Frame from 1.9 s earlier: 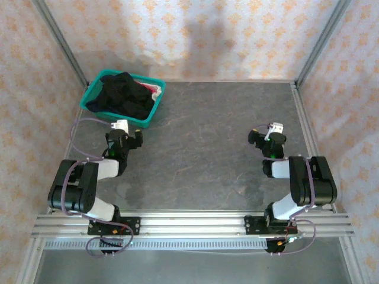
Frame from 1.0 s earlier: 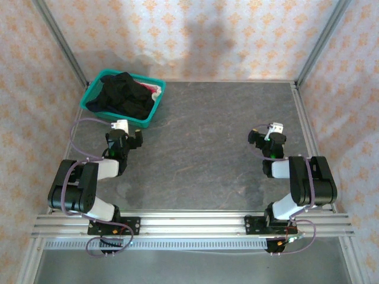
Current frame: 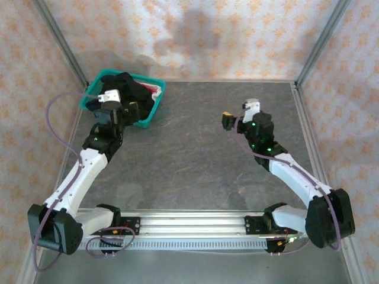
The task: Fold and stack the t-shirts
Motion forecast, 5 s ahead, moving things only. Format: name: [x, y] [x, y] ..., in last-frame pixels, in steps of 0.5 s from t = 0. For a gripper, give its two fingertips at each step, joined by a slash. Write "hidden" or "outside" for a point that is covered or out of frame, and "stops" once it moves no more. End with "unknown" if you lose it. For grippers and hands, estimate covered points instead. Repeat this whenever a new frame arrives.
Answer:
black t-shirt with brain print: [123, 96] [123, 96] [123, 96] [123, 96] [125, 88] [126, 79] [126, 76] [126, 90] [126, 90] [126, 89] [135, 87]
navy blue garment: [114, 95] [114, 95] [114, 95] [114, 95] [123, 90] [133, 84] [140, 82] [138, 92] [136, 93] stops
robot's left gripper: [106, 109]/[130, 105] [110, 98]/[132, 91] [126, 89]/[139, 83] [136, 87]/[136, 86] [131, 53]/[131, 53] [134, 36]/[134, 36] [107, 46]/[108, 45] [101, 67]/[121, 58] [121, 89]/[142, 81] [135, 94]/[141, 92] [127, 62]/[127, 62]
robot's right gripper: [227, 113]/[248, 110] [185, 122]/[204, 113] [175, 127]/[193, 117] [175, 127]/[193, 118] [175, 127]/[193, 118] [174, 128]/[192, 120] [166, 127]/[183, 121] [165, 128]/[182, 123] [165, 129]/[182, 124] stops

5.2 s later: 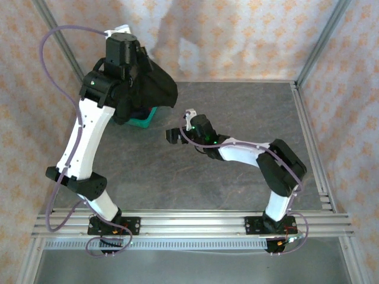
black t-shirt with brain print: [142, 86] [189, 109] [190, 137] [189, 140] [189, 140] [189, 140] [190, 141] [193, 140] [200, 139] [207, 138] [206, 118]
navy blue garment: [133, 92] [133, 92] [133, 92] [131, 92] [128, 91] [124, 89] [121, 88] stops
teal laundry basket: [123, 98] [123, 98] [123, 98] [121, 98] [118, 96] [114, 95] [110, 94] stops
robot's left gripper: [137, 54]/[138, 54] [183, 69]/[188, 70] [190, 97]/[211, 101] [167, 105]/[177, 106] [153, 99]/[162, 99] [141, 101]/[153, 100] [121, 144]/[141, 137] [142, 152]/[162, 144] [164, 153]/[173, 149] [173, 145]/[173, 145] [124, 106]/[124, 106]
robot's right gripper: [168, 132]/[185, 127] [184, 136]/[202, 131] [194, 140]/[213, 136] [192, 142]/[210, 138] [196, 139]/[215, 137] [192, 126]/[212, 124] [185, 129]/[189, 128] [219, 101]/[219, 101] [253, 112]/[254, 112] [254, 110]/[255, 111] [295, 82]/[295, 82]

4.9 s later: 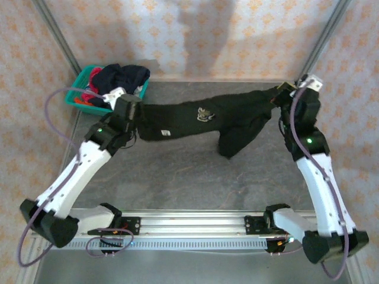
black t-shirt with brain print: [207, 118] [203, 121] [203, 131] [202, 129] [201, 127] [199, 125] [199, 125] [199, 125] [199, 122] [198, 118] [201, 130]
robot's left gripper: [132, 110]/[133, 110] [121, 103]/[122, 103] [138, 118]/[138, 118] [123, 120]/[123, 119] [149, 113]/[149, 113] [144, 91]/[164, 89] [132, 132]/[151, 127] [144, 147]/[153, 142] [148, 142]/[148, 142] [147, 125]/[148, 125] [139, 116]/[139, 116]
robot's right gripper: [286, 84]/[287, 84] [289, 80]/[289, 81] [265, 101]/[265, 101] [285, 102]/[285, 102] [256, 103]/[256, 103] [239, 77]/[257, 84] [237, 120]/[255, 125] [219, 149]/[234, 150] [216, 146]/[220, 147] [230, 122]/[230, 122] [239, 121]/[239, 121]

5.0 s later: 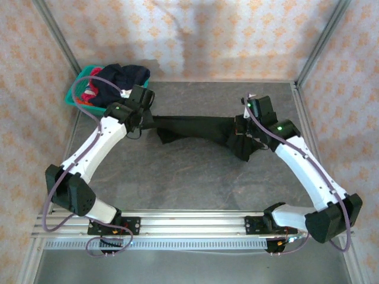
black t-shirt with brain print: [201, 130] [191, 123] [194, 101] [190, 101] [191, 110] [197, 84] [193, 94] [196, 120] stops
robot's left gripper: [139, 116]/[139, 116] [124, 98]/[125, 98] [135, 60]/[135, 60] [117, 78]/[117, 77] [120, 59]/[121, 59] [125, 28]/[125, 28] [137, 106]/[137, 106] [141, 135]/[141, 135] [140, 141]/[141, 141] stops
robot's right gripper: [239, 121]/[239, 121] [246, 102]/[246, 102] [242, 71]/[242, 71] [253, 82]/[253, 82] [254, 65]/[254, 65] [255, 32]/[255, 32] [234, 109]/[234, 109] [229, 134]/[245, 138] [226, 151]/[237, 159] [223, 154]/[223, 154] [225, 120]/[232, 125]

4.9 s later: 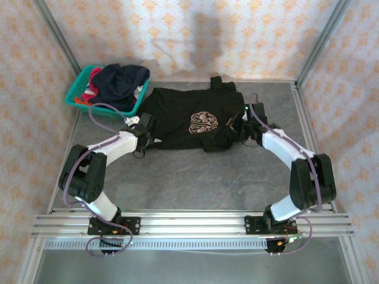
black t-shirt with brain print: [195, 118] [195, 118] [195, 118] [194, 118] [194, 124] [193, 127] stops
robot's left gripper: [138, 140]/[138, 140] [137, 141]/[137, 141] [137, 142]/[137, 142] [136, 142]/[137, 142] [132, 146]/[134, 145] [120, 160]/[139, 150] [131, 168]/[144, 154] [131, 167]/[141, 156] [141, 159]/[148, 152] [140, 158]/[140, 158] [135, 162]/[143, 153]
robot's right gripper: [229, 125]/[230, 125] [223, 133]/[236, 141] [220, 142]/[224, 146] [224, 138]/[224, 138] [238, 162]/[238, 162] [235, 162]/[246, 173] [226, 171]/[236, 180] [228, 169]/[229, 170] stops

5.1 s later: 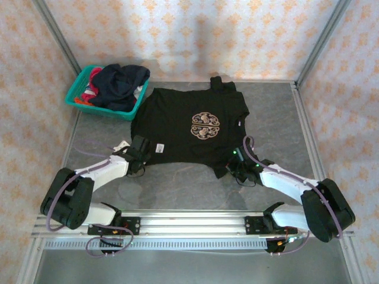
black t-shirt with brain print: [193, 127] [194, 123] [196, 119] [195, 121] [206, 83] [213, 59] [208, 87] [202, 116] [199, 128] stops
robot's left gripper: [136, 163]/[143, 155] [138, 161]/[138, 161] [133, 125]/[133, 124] [120, 68]/[121, 68] [139, 33]/[140, 33] [126, 52]/[126, 51] [141, 145]/[141, 145] [145, 150]/[145, 150] [135, 163]/[140, 159] [121, 171]/[138, 157] [125, 170]/[139, 159]
robot's right gripper: [229, 168]/[229, 168] [230, 167]/[230, 167] [250, 125]/[250, 125] [273, 76]/[273, 76] [267, 43]/[267, 43] [288, 51]/[288, 51] [247, 156]/[247, 156] [245, 161]/[245, 161] [240, 162]/[247, 169] [232, 165]/[244, 173] [217, 170]/[223, 172]

